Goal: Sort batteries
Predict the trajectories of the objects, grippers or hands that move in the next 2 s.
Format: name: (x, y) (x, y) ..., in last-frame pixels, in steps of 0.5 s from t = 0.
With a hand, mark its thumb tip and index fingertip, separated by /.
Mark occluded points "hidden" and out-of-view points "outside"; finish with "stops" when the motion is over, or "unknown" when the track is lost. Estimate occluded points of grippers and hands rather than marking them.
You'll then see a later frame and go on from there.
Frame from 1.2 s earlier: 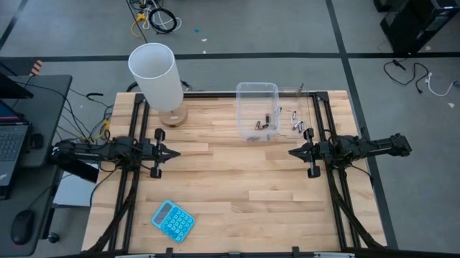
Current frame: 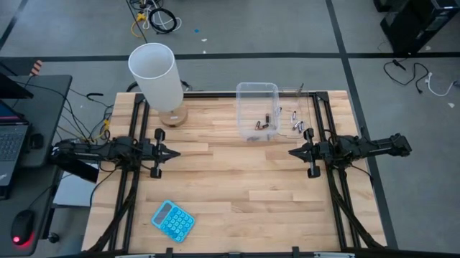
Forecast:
human hand: outside outside (0, 232)/(4, 217) (2, 231)/(12, 215) (4, 230)/(18, 215)

